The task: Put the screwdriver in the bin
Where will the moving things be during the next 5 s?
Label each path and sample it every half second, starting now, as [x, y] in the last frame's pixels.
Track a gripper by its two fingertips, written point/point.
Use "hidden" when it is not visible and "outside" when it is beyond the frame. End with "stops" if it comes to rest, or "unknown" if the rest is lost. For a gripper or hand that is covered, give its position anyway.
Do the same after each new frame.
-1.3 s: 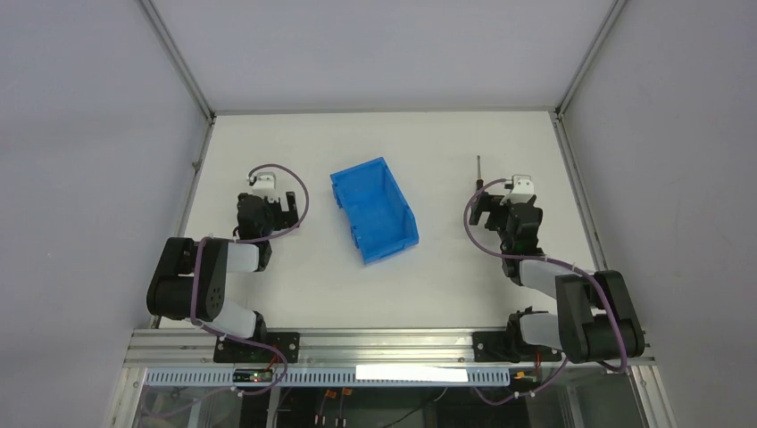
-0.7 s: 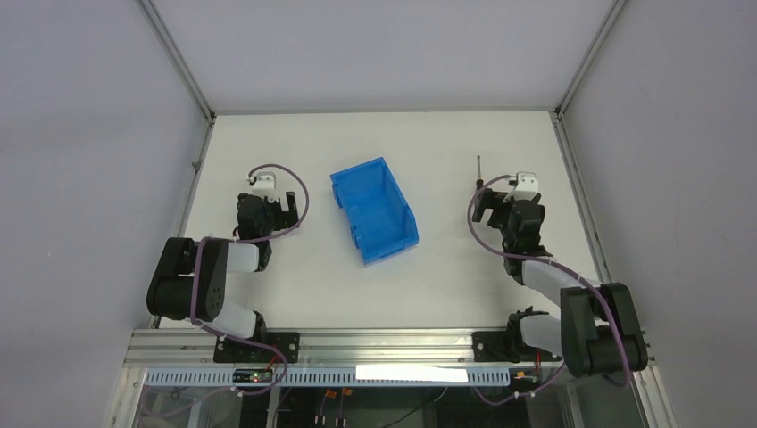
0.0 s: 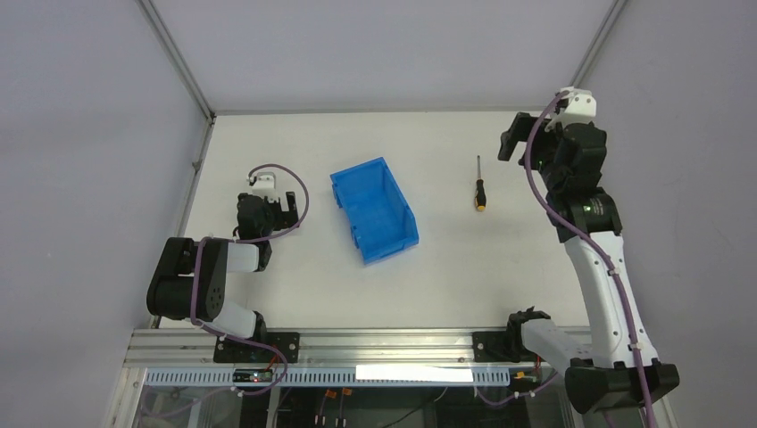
black and yellow screwdriver: [479, 184] [479, 184] [479, 184] [479, 184] [481, 184] [483, 183] [494, 154] [510, 122] [465, 130] [403, 153] [382, 176]
right gripper: [503, 158]/[524, 163] [505, 150]/[527, 154] [483, 164]/[501, 164] [473, 185]/[490, 185] [474, 197]/[486, 197] [479, 199]/[489, 199] [489, 173]/[498, 174] [503, 150]/[514, 152] [465, 159]/[474, 158] [409, 182]/[418, 178] [389, 201]/[399, 197]

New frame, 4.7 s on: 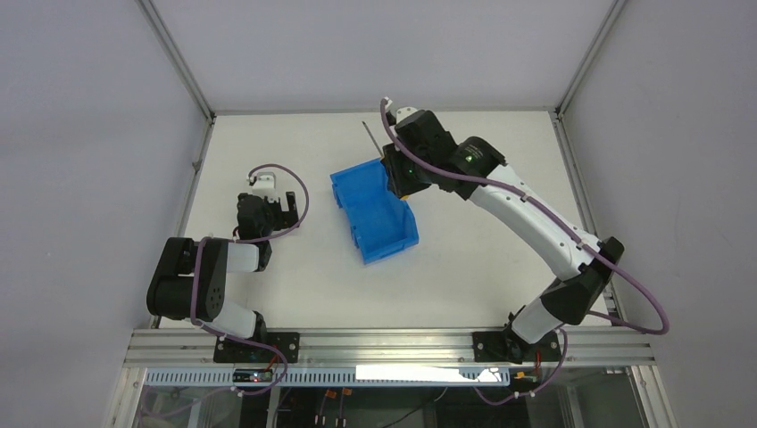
black and yellow screwdriver: [384, 161] [381, 182] [378, 203] [375, 213] stops
right gripper: [393, 189]/[402, 184] [388, 207]/[397, 202] [381, 223]/[391, 218] [378, 232]/[388, 227] [375, 236]/[389, 230] [373, 234]/[389, 227] [366, 207]/[384, 201] [364, 188]/[386, 182] [384, 168]/[407, 162] [445, 136]/[466, 133] [487, 119]/[509, 119]

